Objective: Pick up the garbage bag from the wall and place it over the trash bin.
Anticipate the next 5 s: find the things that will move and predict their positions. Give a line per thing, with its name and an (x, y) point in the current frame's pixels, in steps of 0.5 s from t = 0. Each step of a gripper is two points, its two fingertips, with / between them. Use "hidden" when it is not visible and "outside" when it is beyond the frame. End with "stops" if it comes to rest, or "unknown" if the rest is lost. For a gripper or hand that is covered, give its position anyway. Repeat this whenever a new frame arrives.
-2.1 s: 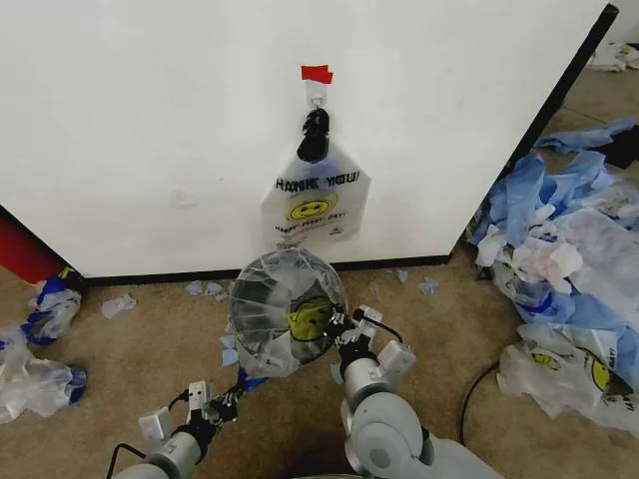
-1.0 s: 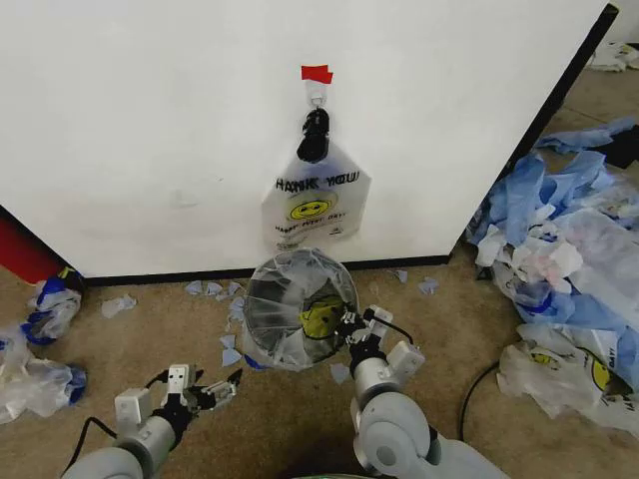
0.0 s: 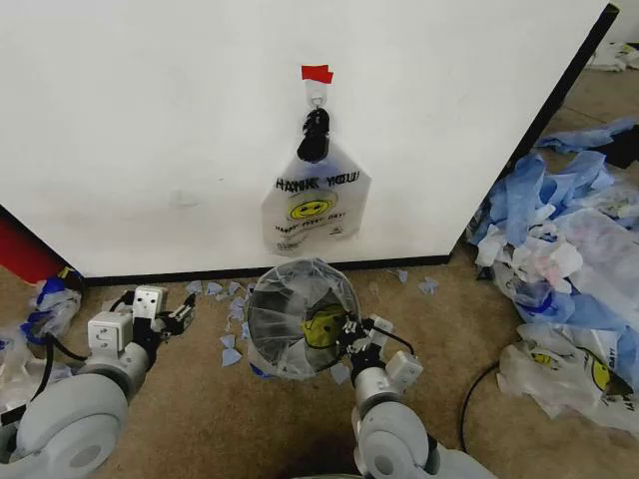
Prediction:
translucent smiley-face garbage bag with blue handles: (303, 319) (286, 319) (270, 319) (254, 319) (227, 318) (211, 323) (206, 330) (208, 339) (203, 343) (202, 349) (201, 355)
round black trash bin: (304, 318) (288, 319) (272, 320) (256, 321) (229, 321) (213, 325) (208, 332) (210, 340) (205, 344) (203, 350) (202, 356)
robot's left gripper: (170, 293)/(195, 295) (220, 301)/(221, 301) (237, 300)/(238, 300) (253, 315)/(253, 315) (261, 323)/(261, 323) (245, 323)/(245, 323) (235, 327)/(235, 327) (239, 319)/(239, 319) (243, 321)/(243, 321) (245, 321)/(245, 321) (254, 319)/(254, 319)
robot's right gripper: (348, 309)/(348, 309) (337, 311)/(337, 311) (315, 304)/(315, 303) (296, 297)/(296, 297) (274, 292)/(274, 292) (263, 295)/(262, 295) (260, 298)/(260, 298) (259, 307)/(259, 307) (256, 310)/(256, 310) (255, 316)/(254, 316) (253, 321)/(253, 321)

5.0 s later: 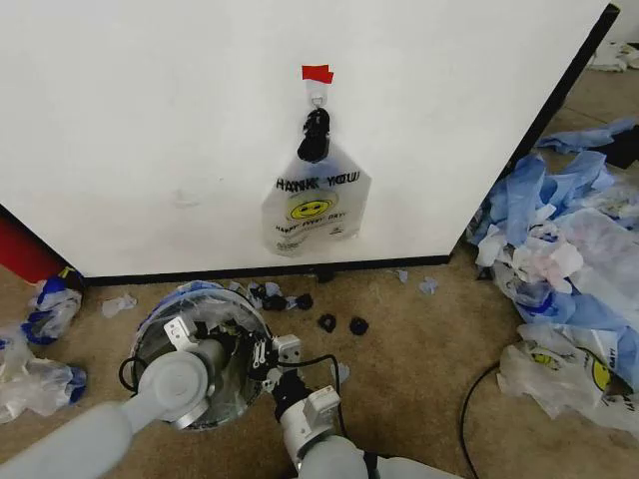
translucent smiley-face garbage bag with blue handles: (201, 355) (203, 354) (204, 354) (201, 355) (204, 349) (206, 342) (206, 343) (205, 351) (208, 351) (215, 346) (223, 341)
round black trash bin: (202, 356) (204, 355) (205, 355) (202, 356) (206, 349) (209, 342) (209, 343) (207, 351) (209, 351) (217, 347) (224, 342)
robot's left gripper: (254, 319)/(254, 319) (262, 320)/(263, 320) (253, 319)/(253, 319) (251, 315)/(251, 315) (259, 311)/(259, 311) (268, 321)/(268, 321) (269, 319)/(269, 319) (261, 311)/(261, 311) (261, 310)/(261, 310) (237, 317)/(237, 317) (236, 332)/(236, 332)
robot's right gripper: (253, 321)/(253, 321) (256, 320)/(256, 320) (257, 319)/(257, 319) (253, 323)/(253, 323) (255, 326)/(255, 326) (258, 304)/(258, 304) (255, 310)/(255, 310) (255, 321)/(255, 321) (257, 323)/(257, 323) (263, 314)/(263, 314) (270, 313)/(270, 313)

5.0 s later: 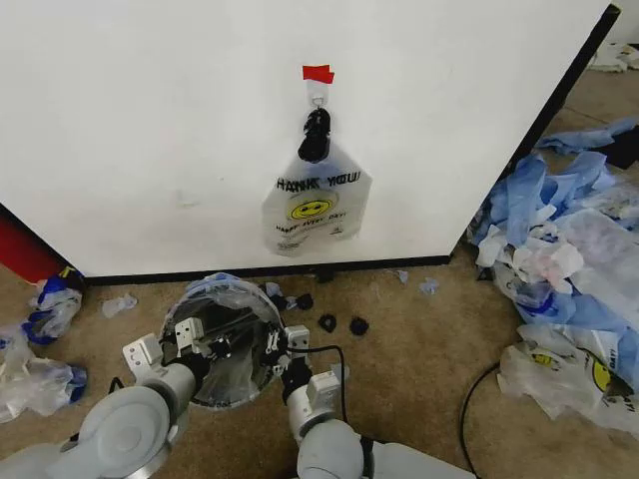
translucent smiley-face garbage bag with blue handles: (223, 341) (246, 337) (261, 341) (265, 360) (270, 352) (271, 345) stops
round black trash bin: (224, 342) (247, 337) (263, 338) (267, 354) (272, 347) (273, 341) stops
robot's left gripper: (236, 332)/(236, 332) (251, 307)/(251, 307) (253, 301)/(253, 301) (250, 303)/(251, 302) (248, 305)/(248, 305) (240, 305)/(252, 303) (233, 307)/(258, 304) (225, 284)/(250, 282) (167, 230)/(212, 228) (91, 251)/(147, 242) (106, 275)/(158, 266)
robot's right gripper: (270, 313)/(270, 313) (291, 315)/(291, 315) (305, 324)/(305, 324) (310, 343)/(310, 343) (315, 341)/(315, 341) (325, 343)/(312, 340) (328, 341)/(295, 335) (355, 258)/(317, 260) (489, 201)/(442, 202) (536, 251)/(478, 250) (517, 283)/(466, 278)

